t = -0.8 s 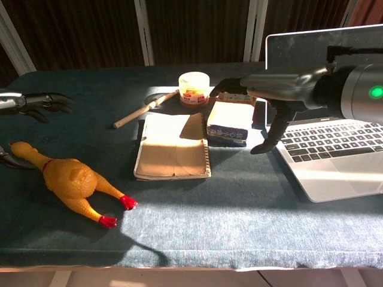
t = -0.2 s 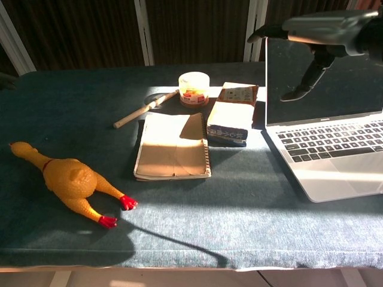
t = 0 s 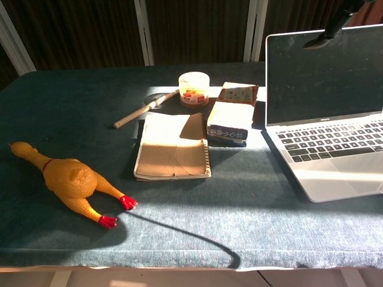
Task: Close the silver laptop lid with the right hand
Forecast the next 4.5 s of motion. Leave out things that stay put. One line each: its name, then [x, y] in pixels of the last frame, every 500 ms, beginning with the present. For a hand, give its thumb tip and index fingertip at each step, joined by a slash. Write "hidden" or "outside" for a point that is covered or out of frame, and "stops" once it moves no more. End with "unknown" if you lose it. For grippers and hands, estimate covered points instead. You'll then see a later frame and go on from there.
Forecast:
silver laptop: [332, 112] [332, 112] [332, 112] [335, 112] [337, 129] [338, 149] [336, 163] stops
right robot hand: [304, 47]/[282, 0] [328, 50]/[312, 4] [329, 54]/[319, 15] [354, 57]/[340, 20] [366, 68]/[364, 40] [373, 90]/[382, 72] [378, 144]/[382, 128] [370, 165]/[382, 146] outside outside

